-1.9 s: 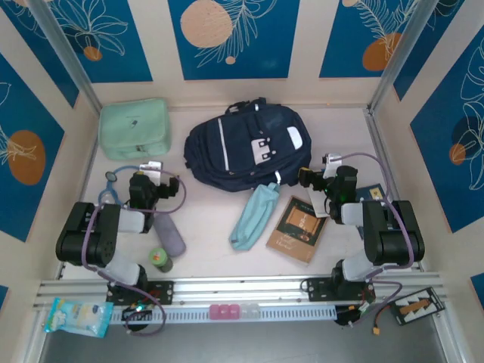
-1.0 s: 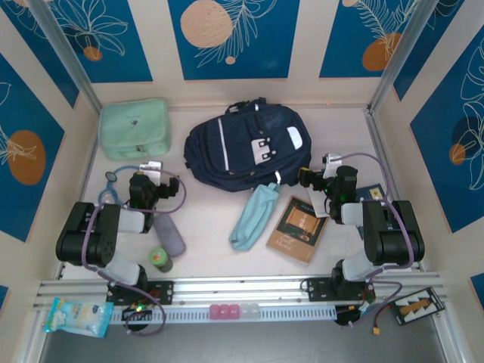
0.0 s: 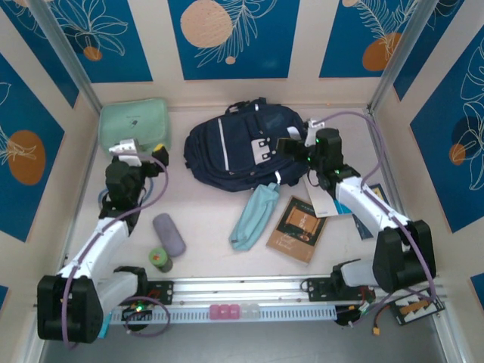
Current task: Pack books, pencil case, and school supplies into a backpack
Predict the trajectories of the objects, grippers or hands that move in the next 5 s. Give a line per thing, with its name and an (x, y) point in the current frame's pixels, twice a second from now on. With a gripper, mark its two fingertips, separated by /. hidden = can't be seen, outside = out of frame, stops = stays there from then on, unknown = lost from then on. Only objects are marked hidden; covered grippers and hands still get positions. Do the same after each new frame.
navy backpack: (248, 146) (248, 144) (248, 141) (247, 139) (247, 140) (244, 138) (237, 131) stops
left gripper: (160, 145)/(117, 150) (186, 144)/(159, 150) (212, 142)/(201, 151) (232, 143)/(234, 154) (232, 143)/(234, 154) (228, 143)/(230, 155) (249, 162)/(248, 176) (261, 148)/(261, 159) (267, 145)/(267, 155) (270, 146)/(270, 154) (271, 148)/(271, 153)
right gripper: (278, 140)/(309, 129) (278, 139)/(304, 138) (278, 137)/(300, 147) (278, 136)/(296, 154) (268, 153)/(281, 168) (269, 157)/(274, 162) (265, 141)/(269, 147) stops

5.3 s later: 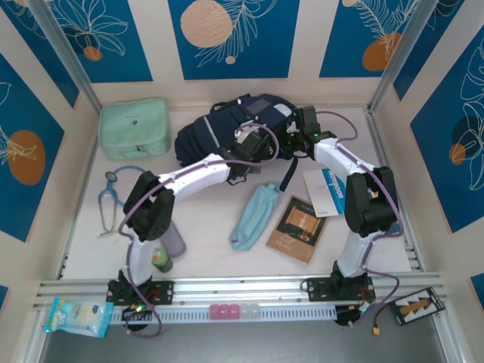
navy backpack: (236, 131) (240, 132) (244, 135) (252, 138) (262, 138) (263, 138) (264, 137) (265, 136) (261, 135) stops
left gripper: (272, 149)/(272, 152) (246, 158)/(246, 161) (230, 165)/(230, 168) (241, 167)/(241, 170) (260, 168)/(259, 171) (261, 167)/(260, 171) (247, 166)/(246, 170) (230, 164)/(229, 168) (230, 181)/(229, 185) (223, 183)/(221, 191) (222, 173)/(220, 182)
right gripper: (265, 141)/(269, 147) (269, 141)/(273, 147) (272, 141)/(280, 151) (272, 148)/(279, 164) (271, 159)/(272, 174) (273, 162)/(278, 175) (273, 159)/(277, 168) (273, 157)/(277, 162) (270, 155)/(274, 160) stops

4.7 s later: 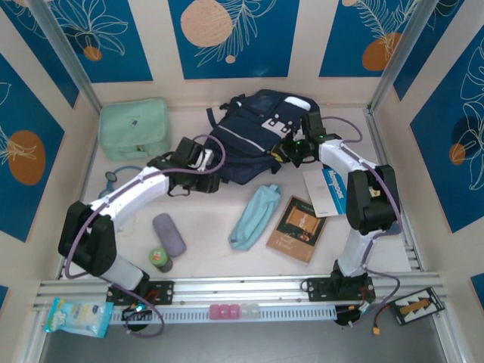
navy backpack: (260, 135) (261, 135) (257, 136) (240, 142) (231, 145) (235, 144) (235, 144) (237, 143) (241, 141) (245, 138) (243, 135)
left gripper: (219, 178)/(217, 188) (224, 170)/(222, 177) (227, 166)/(225, 171) (220, 181)/(218, 185) (227, 189)/(225, 192) (245, 185)/(244, 189) (248, 183)/(246, 186) (236, 185)/(235, 188) (219, 179)/(218, 182) (207, 160)/(206, 163) (203, 150)/(201, 155)
right gripper: (271, 152)/(275, 157) (272, 152)/(276, 156) (271, 151)/(275, 156) (264, 152)/(267, 157) (268, 149)/(275, 158) (272, 152)/(283, 170) (257, 169)/(265, 183) (262, 169)/(267, 176) (271, 163)/(274, 167) (275, 158)/(278, 163) (264, 156)/(268, 162)

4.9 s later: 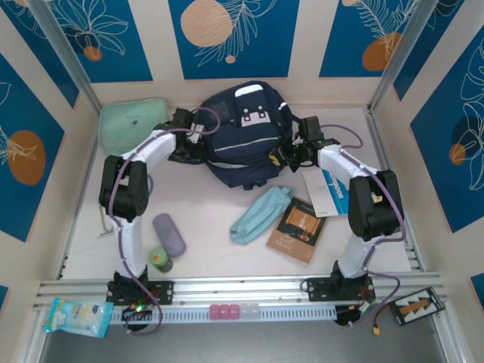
navy backpack: (245, 135) (233, 137) stops
brown and black book: (298, 230) (298, 230) (298, 230) (298, 230) (299, 219) (299, 215) (296, 214) (292, 214) stops
light blue pencil case: (261, 215) (261, 215) (261, 215) (261, 215) (258, 214) (256, 213) (253, 213) (248, 212) stops
white and blue workbook: (328, 192) (328, 192) (328, 192) (328, 192) (323, 180) (321, 175) stops
left gripper: (203, 151)/(202, 154) (199, 147)/(197, 159) (230, 154)/(228, 167) (256, 166)/(254, 178) (279, 180)/(277, 191) (293, 194)/(291, 203) (293, 200)/(292, 207) (290, 204)/(289, 211) stops
right gripper: (269, 155)/(272, 160) (241, 158)/(251, 171) (287, 159)/(300, 172) (301, 213)/(317, 228) (302, 197)/(316, 211) (306, 202)/(319, 216) (307, 211)/(320, 224) (304, 214)/(317, 227) (302, 215)/(314, 225) (301, 214)/(311, 221) (305, 213)/(310, 217)

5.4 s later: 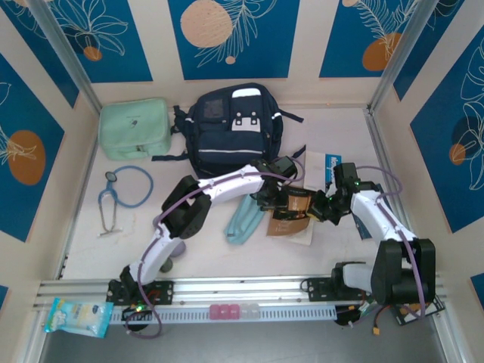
brown and black book: (292, 215) (281, 190) (271, 165) (257, 164) (242, 169) (244, 164) (251, 140) (254, 127) (254, 127) (265, 133) (281, 139)
white and blue workbook: (323, 175) (324, 168) (326, 162) stops
left gripper: (287, 203)/(286, 209) (269, 180)/(260, 192) (250, 158)/(234, 174) (241, 166)/(225, 182) (235, 182)/(220, 197) (239, 180)/(229, 189) (247, 156)/(241, 163) (253, 142)/(249, 150) (253, 143)/(249, 150) (251, 146)/(242, 161) (244, 153)/(236, 167)
right gripper: (307, 213)/(311, 217) (293, 179)/(296, 182) (279, 144)/(281, 148) (269, 150)/(271, 154) (259, 166)/(262, 170) (271, 160)/(277, 171) (272, 152)/(277, 172) (265, 140)/(265, 164) (262, 133)/(262, 156) (272, 142)/(273, 152) (287, 149)/(288, 156)

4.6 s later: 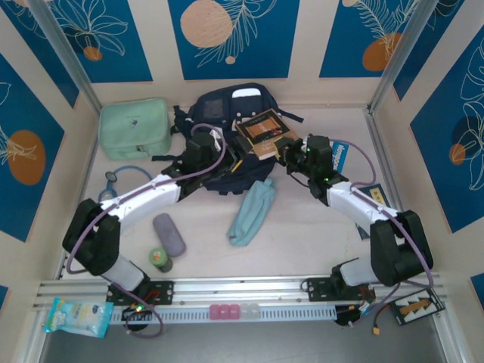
navy backpack: (234, 138) (234, 138) (234, 138) (234, 138) (234, 138) (237, 137) (241, 137) (244, 137) stops
brown and black book: (268, 134) (284, 140) (300, 147) (305, 150) (302, 152) (307, 149) (303, 157) (278, 158) (258, 148) (249, 137) (244, 126)
left gripper: (250, 147)/(240, 164) (243, 154)/(235, 167) (235, 162)/(231, 170) (230, 166)/(228, 173) (229, 165)/(228, 169) (230, 149)/(229, 152) (235, 132)/(234, 136) (240, 127)/(239, 130) stops
right gripper: (275, 144)/(276, 151) (290, 150)/(291, 157) (305, 156)/(307, 163) (310, 158)/(312, 165) (308, 159)/(310, 166) (312, 159)/(315, 165) (309, 167)/(311, 173) (286, 166)/(289, 172) (266, 155)/(268, 161) (254, 144)/(256, 151) (251, 136)/(253, 142)

